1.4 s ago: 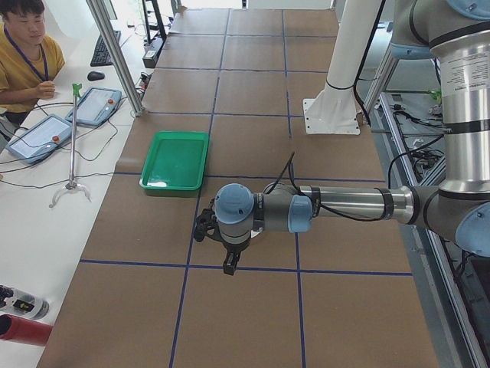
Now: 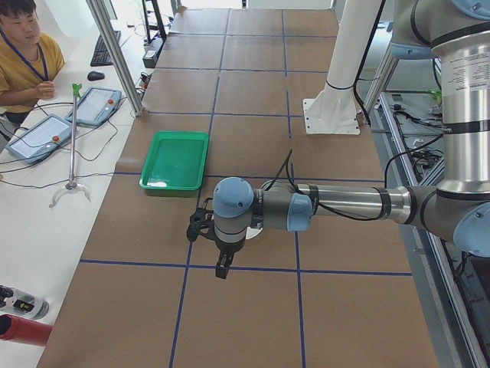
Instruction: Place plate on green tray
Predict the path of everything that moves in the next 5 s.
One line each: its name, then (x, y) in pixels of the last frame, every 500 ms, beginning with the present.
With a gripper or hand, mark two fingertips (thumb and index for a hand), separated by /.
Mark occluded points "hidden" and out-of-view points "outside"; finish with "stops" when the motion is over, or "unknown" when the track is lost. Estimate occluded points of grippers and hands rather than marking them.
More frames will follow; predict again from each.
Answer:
white plate with utensils: (242, 219) (242, 219) (242, 219) (242, 219) (240, 217) (226, 195) (211, 173) (196, 152) (172, 158) stops
black robot gripper: (220, 278)/(224, 271) (235, 261)/(236, 255) (241, 257)/(242, 251) (242, 254)/(242, 247) (239, 248)/(238, 242) (218, 222)/(218, 217) (197, 197)/(198, 191) (176, 172)/(178, 167) (159, 171)/(161, 166) (165, 173)/(166, 168) (174, 182)/(176, 177)

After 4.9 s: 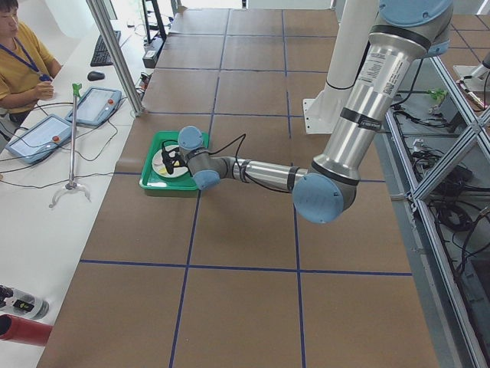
black robot gripper: (170, 174)/(171, 169) (187, 207)/(189, 202) (205, 241)/(207, 235) (222, 274)/(224, 269) (220, 271)/(222, 265) (225, 273)/(226, 266) (226, 274)/(227, 267) (222, 272)/(224, 265) (218, 270)/(220, 264) (220, 273)/(221, 267) (221, 276)/(223, 270)
human hand on the left: (50, 82)/(54, 87) (50, 82)/(55, 87) (50, 82)/(55, 87) (51, 82)/(55, 87) (51, 82)/(55, 87) (51, 82)/(55, 87) (51, 82)/(55, 87) (51, 82)/(55, 87) (51, 82)/(55, 87) (59, 80)/(61, 89) (66, 78)/(67, 90)

